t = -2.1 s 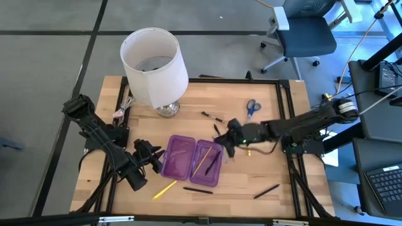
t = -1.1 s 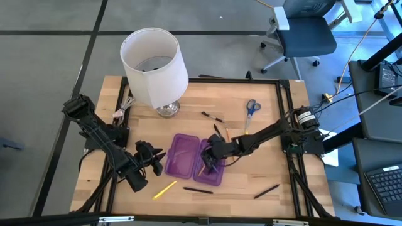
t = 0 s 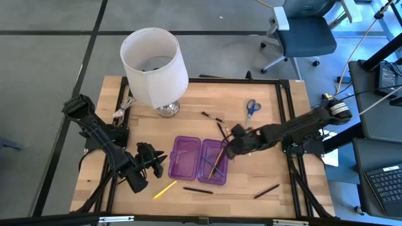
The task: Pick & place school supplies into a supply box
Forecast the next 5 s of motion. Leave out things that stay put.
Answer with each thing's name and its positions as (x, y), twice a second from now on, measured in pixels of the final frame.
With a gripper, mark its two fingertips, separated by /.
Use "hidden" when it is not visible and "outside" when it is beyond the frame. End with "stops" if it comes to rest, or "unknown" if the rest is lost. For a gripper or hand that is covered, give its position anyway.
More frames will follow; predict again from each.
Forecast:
yellow highlighter: (248, 143) (248, 143) (248, 143) (249, 144) hidden hidden (214, 163) (215, 166) stops
robot's right gripper: (228, 144)/(233, 141) (247, 135)/(252, 133) (245, 139)/(250, 138) (247, 139)/(249, 138) (232, 143)/(233, 142) (210, 153)/(211, 152) (210, 161)/(211, 160) (210, 165)/(212, 161) (227, 149)/(229, 145) (245, 175)/(245, 169) (257, 194)/(255, 188)

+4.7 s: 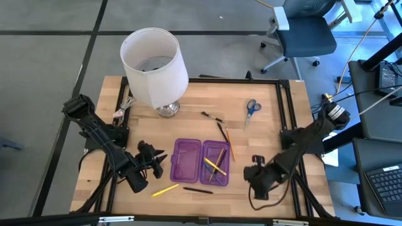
yellow highlighter: (215, 166) (215, 166) (215, 166) (215, 166) (215, 166) (215, 166) (214, 166) (211, 166) (208, 166) stops
robot's left gripper: (165, 151)/(167, 155) (165, 151)/(168, 154) (165, 151)/(168, 154) (165, 150)/(168, 154) (166, 150)/(168, 154) (165, 153)/(168, 157) (165, 156)/(168, 159) (165, 157)/(167, 161) stops
robot's right gripper: (251, 184)/(251, 179) (260, 195)/(259, 190) (260, 198)/(258, 192) (258, 194)/(258, 194) (246, 180)/(246, 179) (208, 165)/(208, 164) (208, 158)/(208, 157) (204, 164)/(204, 163) (197, 163)/(197, 162) (201, 157)/(202, 156) (209, 156)/(210, 155)

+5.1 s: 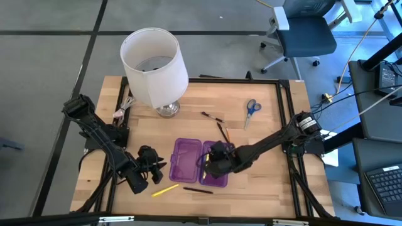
robot's left gripper: (164, 160)/(167, 163) (164, 162)/(166, 166) (166, 163)/(168, 167) (176, 177)/(176, 182) (175, 182)/(175, 187) (171, 190)/(169, 196) (166, 191)/(166, 197) (163, 190)/(164, 195) (163, 190)/(164, 195) (161, 190)/(162, 192) (157, 196)/(157, 196)
robot's right gripper: (209, 156)/(211, 155) (211, 158)/(214, 155) (226, 163)/(227, 159) (234, 160)/(234, 157) (236, 157)/(236, 154) stops

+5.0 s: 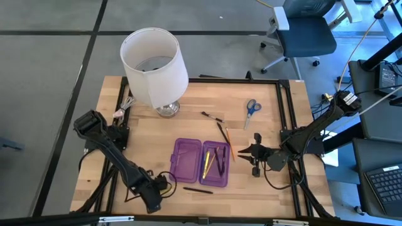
yellow highlighter: (161, 192) (203, 184) (242, 176) (248, 174) (251, 174) (251, 174) (251, 174) (250, 174) (243, 174) (237, 175) (217, 159)
robot's left gripper: (157, 196)/(157, 196) (190, 177)/(190, 177) (202, 161)/(202, 161) (200, 167)/(200, 168) (201, 169)/(201, 169) (202, 165)/(202, 171) (201, 165)/(201, 173) (200, 168)/(200, 176) (197, 176)/(197, 184) (195, 183)/(193, 190) (191, 183)/(189, 191)
robot's right gripper: (238, 156)/(238, 153) (238, 155)/(238, 152) (238, 156)/(238, 153) (245, 167)/(245, 164) (258, 173)/(259, 170) (258, 180)/(260, 170) (259, 181)/(261, 170) (260, 179)/(261, 173) (259, 178)/(260, 176) (244, 180)/(245, 178) (222, 169)/(223, 167)

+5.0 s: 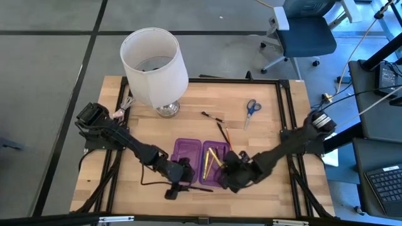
purple plastic supply box: (199, 163) (200, 163) (202, 163) (202, 163) (202, 162) (202, 160) (203, 154) stops
yellow highlighter: (206, 165) (206, 165) (208, 166) (208, 165) (208, 165) (208, 163) (209, 158) stops
black pen: (219, 162) (221, 161) (223, 161) (223, 160) (223, 160) (224, 159) (225, 156) stops
yellow pencil: (211, 163) (212, 163) (215, 163) (215, 163) (215, 162) (216, 160) (217, 156) stops
orange pencil: (231, 144) (231, 144) (231, 144) (231, 144) (231, 144) (233, 144) (243, 142) (247, 141) stops
robot's left gripper: (191, 183)/(189, 191) (188, 187)/(184, 195) (189, 186)/(186, 193) (185, 193)/(182, 200) (185, 193)/(182, 201) (186, 182)/(184, 190) (187, 180)/(185, 187) (195, 182)/(192, 189) (198, 182)/(195, 189) (197, 181)/(195, 187) (194, 186)/(194, 186)
robot's right gripper: (222, 169)/(223, 167) (218, 171)/(220, 170) (218, 170)/(221, 168) (211, 169)/(214, 164) (220, 198)/(221, 192) (222, 190)/(223, 184) (220, 189)/(221, 184) (220, 189)/(221, 183) (220, 190)/(221, 184) (219, 191)/(221, 185) (225, 194)/(226, 188)

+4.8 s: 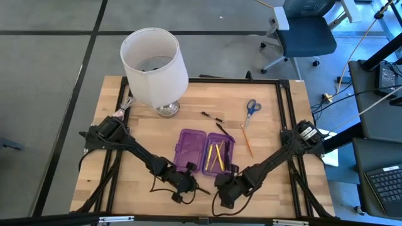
black pen: (197, 188) (201, 181) (210, 164) (216, 153) (219, 155) (222, 161) (224, 164) stops
robot's left gripper: (195, 185)/(195, 186) (196, 185)/(196, 186) (210, 161)/(211, 162) (217, 152)/(217, 153) (215, 154)/(216, 155) (216, 154)/(217, 156) (217, 159)/(216, 162) (197, 153)/(197, 157) (189, 166)/(188, 170) (185, 175)/(184, 178) (185, 175)/(184, 179)
robot's right gripper: (221, 191)/(223, 185) (234, 181)/(235, 175) (249, 156)/(253, 151) (259, 150)/(263, 146) (262, 151)/(265, 147) (255, 156)/(259, 152) (252, 147)/(256, 143) (238, 132)/(241, 128) (237, 123)/(240, 119) (238, 123)/(241, 119) (239, 125)/(243, 122)

